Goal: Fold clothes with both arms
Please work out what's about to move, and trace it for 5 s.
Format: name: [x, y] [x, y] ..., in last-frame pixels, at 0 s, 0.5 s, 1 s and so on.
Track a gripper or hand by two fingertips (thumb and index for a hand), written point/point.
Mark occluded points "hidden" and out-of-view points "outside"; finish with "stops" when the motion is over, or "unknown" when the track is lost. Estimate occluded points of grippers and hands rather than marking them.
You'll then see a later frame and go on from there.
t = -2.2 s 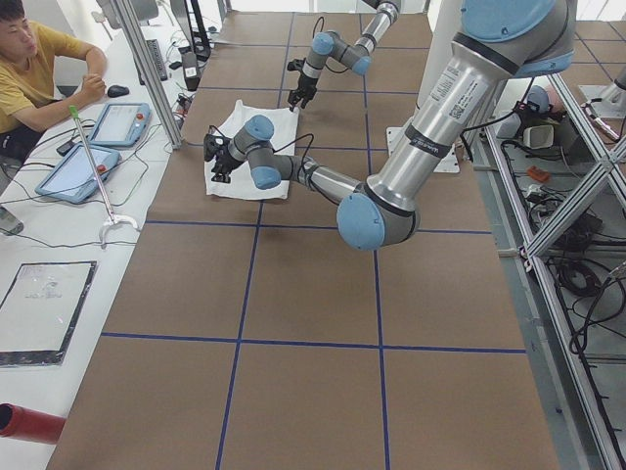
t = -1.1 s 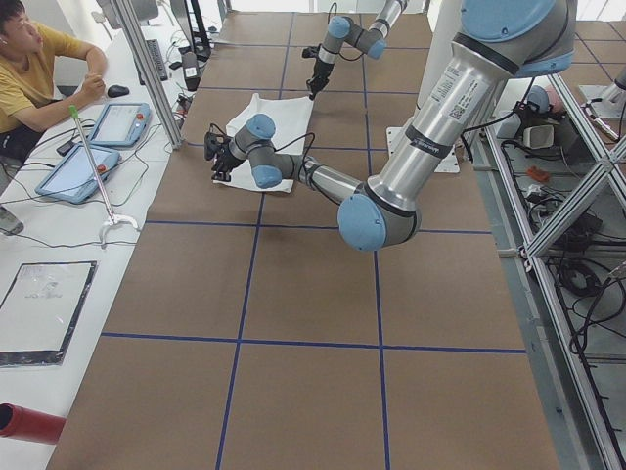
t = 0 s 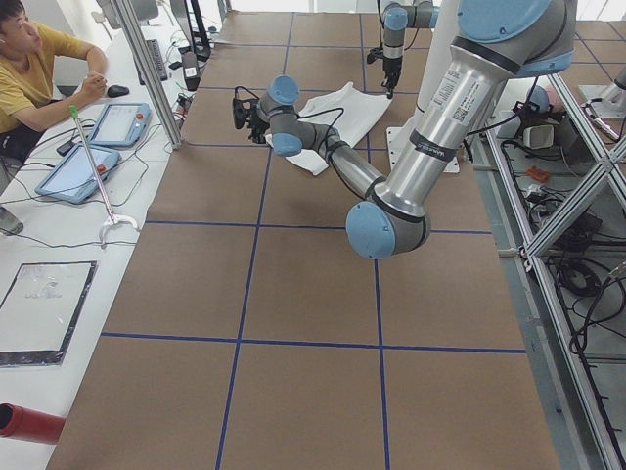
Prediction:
white cloth: [331, 125] [335, 125] [339, 125] [339, 125] [339, 125] [333, 128] [316, 139] [304, 144] [295, 146] [289, 148] [289, 148]
hand on the left: [100, 76]/[106, 84] [99, 76]/[105, 84] [99, 76]/[105, 84] [99, 76]/[105, 84] [99, 76]/[105, 84] [99, 76]/[105, 83] [67, 91]/[72, 99] [52, 104]/[56, 111] [50, 112]/[54, 119] [48, 119]/[52, 125] [48, 119]/[52, 125]
hand on the right: [87, 80]/[93, 89] [87, 80]/[93, 89] [87, 80]/[93, 89] [87, 80]/[93, 89] [87, 80]/[93, 89] [87, 80]/[93, 89] [58, 92]/[63, 101] [47, 102]/[51, 111] [49, 110]/[52, 118] [51, 116]/[53, 124] [51, 115]/[53, 123]
robot's left gripper: [273, 130]/[271, 120] [303, 138]/[298, 127] [327, 158]/[320, 147] [337, 169]/[329, 158] [331, 172]/[326, 165] [313, 169]/[313, 169] [270, 168]/[270, 168] [229, 168]/[229, 167] [226, 162]/[224, 156] [244, 154]/[243, 144] [254, 147]/[252, 137]
robot's right gripper: [402, 96]/[403, 96] [387, 96]/[395, 89] [341, 81]/[354, 77] [331, 81]/[344, 76] [331, 82]/[343, 77] [331, 83]/[343, 78] [331, 83]/[343, 78] [330, 85]/[342, 80] [332, 95]/[343, 90] [341, 118]/[342, 106] [349, 128]/[341, 112]

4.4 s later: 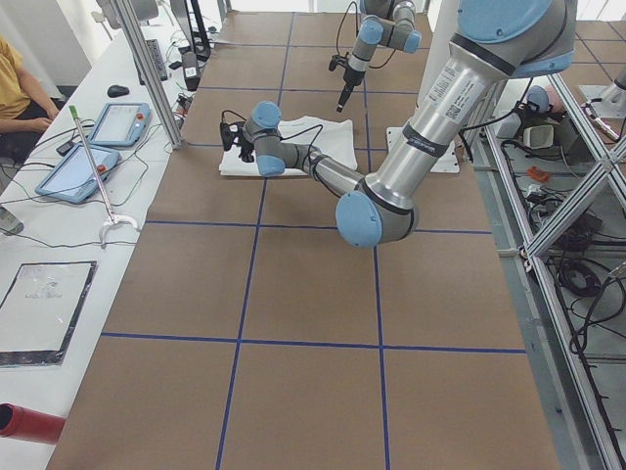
hand on the right: [51, 117]/[53, 124] [51, 115]/[53, 123] [51, 113]/[52, 121] [44, 108]/[47, 116] [36, 103]/[41, 111] [40, 106]/[43, 114] [46, 109]/[47, 118] [49, 112]/[49, 120] [50, 114]/[51, 121] [49, 115]/[52, 122] [41, 113]/[46, 121]
robot's left gripper: [242, 156]/[240, 146] [253, 148]/[251, 137] [254, 147]/[253, 137] [255, 148]/[253, 137] [255, 147]/[253, 136] [254, 147]/[252, 136] [252, 148]/[250, 136] [247, 145]/[245, 134] stops
robot's right gripper: [339, 114]/[343, 103] [348, 126]/[341, 111] [351, 130]/[343, 115] [347, 119]/[339, 103] [348, 110]/[342, 95] [341, 117]/[346, 106] [336, 119]/[350, 115] [338, 122]/[352, 120] stops

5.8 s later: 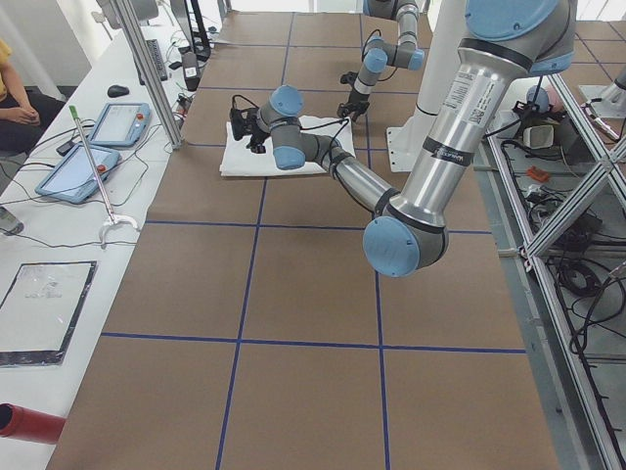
white cloth: [289, 148] [289, 148] [289, 148] [289, 147] [291, 145] [295, 143] [296, 142] [297, 142] [299, 141] stops
hand on the left: [33, 114]/[38, 121] [20, 109]/[25, 117] [19, 109]/[22, 117] [23, 112]/[27, 120] outside outside outside outside outside outside [77, 43]/[74, 49]
hand on the right: [28, 111]/[36, 118] [15, 106]/[22, 113] [13, 105]/[21, 114] [19, 108]/[27, 117] [16, 85]/[23, 93] [8, 50]/[13, 58] outside outside outside outside [92, 22]/[98, 26]
robot's left gripper: [249, 147]/[246, 136] [249, 147]/[247, 135] [249, 147]/[247, 136] [254, 142]/[252, 130] [287, 134]/[283, 123] [322, 145]/[317, 135] [353, 163]/[346, 153] [363, 167]/[356, 156] [363, 168]/[356, 157] [360, 162]/[359, 160] [363, 144]/[362, 143]
robot's right gripper: [340, 123]/[352, 121] [342, 124]/[351, 122] [346, 123]/[346, 123] [345, 120]/[346, 120] [348, 115]/[349, 114] [354, 113]/[354, 113] [354, 113]/[354, 113] [354, 113]/[354, 113] [354, 113]/[354, 113] [354, 113]/[354, 113] [364, 107]/[364, 107]

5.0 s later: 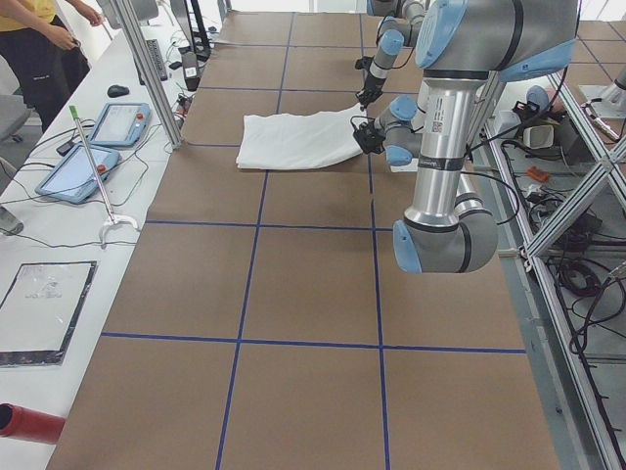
white cloth: [303, 140] [301, 137] [300, 135] [294, 136] [290, 137] stops
hand on the left: [77, 42]/[74, 48] [75, 50]/[73, 56] [74, 57]/[72, 65] [61, 63]/[57, 71] [51, 67]/[45, 74] [48, 69]/[41, 76] [45, 71]/[37, 77] [50, 67]/[42, 73] [67, 52]/[62, 60] [76, 46]/[73, 54] [55, 74]/[49, 81]
hand on the right: [93, 22]/[99, 25] [88, 25]/[92, 30] [82, 28]/[85, 34] [79, 32]/[81, 39] [73, 36]/[76, 43] [64, 40]/[68, 48] [55, 44]/[60, 53] [49, 47]/[55, 56] outside outside outside
robot's left gripper: [362, 146]/[362, 145] [363, 120]/[362, 119] [327, 116]/[326, 115] [298, 126]/[298, 125] [278, 136]/[277, 135] [248, 155]/[243, 138] [242, 162]/[238, 139] [241, 185]/[247, 162] [239, 218]/[250, 193] [244, 223]/[257, 197] [252, 214]/[266, 188]
robot's right gripper: [362, 109]/[363, 109] [360, 85]/[360, 85] [334, 82]/[335, 82] [306, 89]/[307, 89] [284, 98]/[285, 98] [259, 92]/[267, 88] [251, 74]/[263, 67] [266, 44]/[274, 36] [277, 21]/[280, 13] [281, 13]/[284, 5] [285, 14]/[289, 6]

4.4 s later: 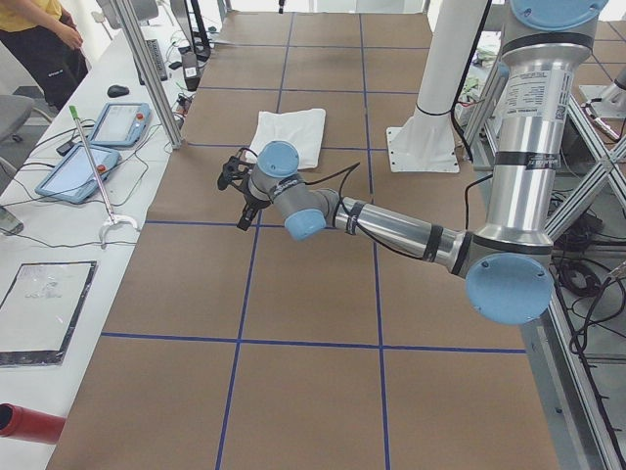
green-handled reacher stick: [100, 180] [100, 180] [100, 180] [100, 180] [100, 180] [99, 180] [99, 180] [95, 173] [91, 157] [98, 148] [107, 138]
hand on the left: [80, 40]/[77, 49] [59, 68]/[54, 76] [41, 94]/[33, 101] [52, 90]/[45, 96] [60, 90]/[55, 98] [65, 96]/[62, 108] [70, 102]/[68, 118] [68, 99]/[67, 118] [61, 83]/[59, 102] [71, 75]/[67, 90] [80, 70]/[77, 85]
hand on the right: outside outside [72, 55]/[83, 63] [80, 51]/[87, 58] [84, 50]/[88, 56] [80, 53]/[85, 60] [76, 57]/[82, 63] [78, 56]/[83, 63] [87, 49]/[91, 56] [91, 43]/[95, 50] [94, 45]/[98, 52]
robot's left gripper: [242, 224]/[256, 198] [251, 213]/[265, 188] [242, 239]/[258, 213] [231, 295]/[246, 264] [231, 300]/[246, 269] [230, 296]/[245, 265] [227, 292]/[243, 261] [227, 293]/[243, 262] [229, 300]/[244, 268] stops
robot's right gripper: [280, 14]/[283, 6] [285, 13]/[288, 5] [287, 15]/[289, 7] [290, 11]/[291, 3] [295, 10]/[296, 2] [301, 9]/[302, 1] [304, 10]/[305, 1] [304, 10]/[305, 2] [306, 10]/[308, 3] [305, 4]/outside [308, 1]/outside

